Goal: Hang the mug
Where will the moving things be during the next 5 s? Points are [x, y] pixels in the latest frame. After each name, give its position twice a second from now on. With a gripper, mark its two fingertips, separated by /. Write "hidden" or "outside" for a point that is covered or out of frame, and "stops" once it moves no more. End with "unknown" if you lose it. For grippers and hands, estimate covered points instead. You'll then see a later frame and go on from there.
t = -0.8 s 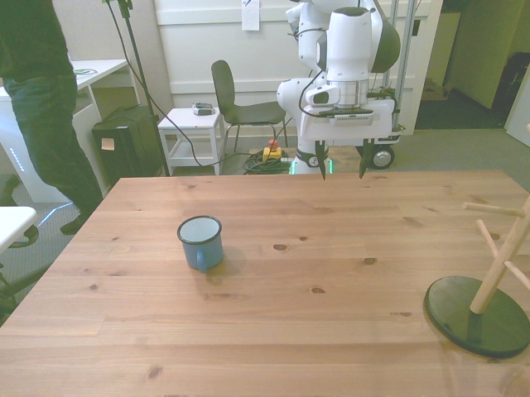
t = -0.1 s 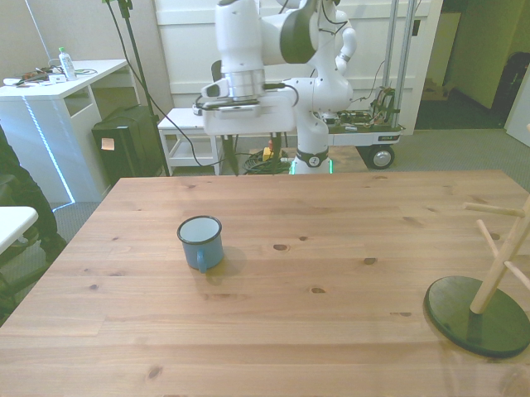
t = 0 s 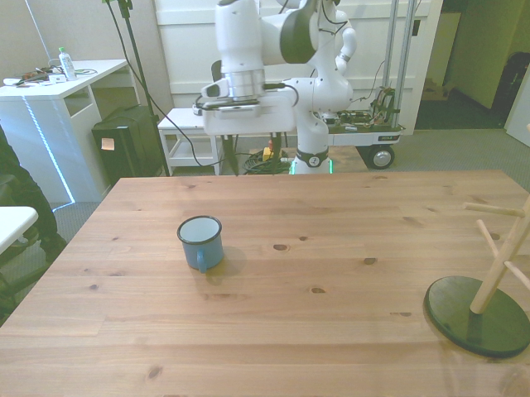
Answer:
blue enamel mug: [200, 243] [200, 243] [200, 243] [200, 243] [200, 243] [200, 243] [203, 244] [207, 244] [244, 205] [311, 169] [369, 159]
robot gripper with black fingers: [237, 176]/[275, 175] [198, 193]/[234, 195] [163, 210]/[198, 214] [167, 228]/[202, 232] [172, 241]/[206, 246] [178, 247]/[205, 251] [184, 249]/[199, 251] [189, 248]/[193, 248] [222, 211]/[227, 211] [285, 177]/[292, 177] [340, 167]/[347, 167]

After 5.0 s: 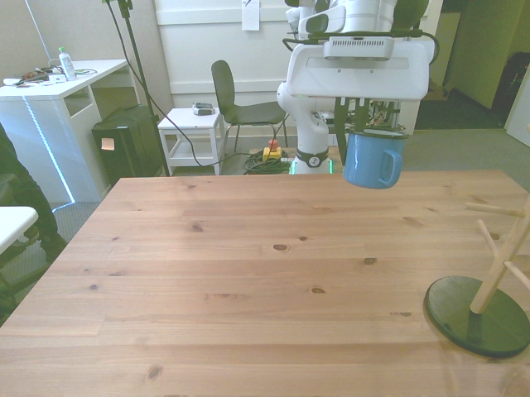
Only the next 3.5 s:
blue enamel mug: [374, 159] [402, 170] [408, 176] [418, 181] [439, 188] [456, 197] [468, 221] [482, 246]
robot gripper with black fingers: [344, 167]/[352, 167] [369, 178]/[378, 179] [376, 182]/[384, 183] [385, 187]/[393, 188] [404, 192]/[413, 194] [422, 200]/[430, 202] [419, 203]/[430, 206] [411, 200]/[426, 204]

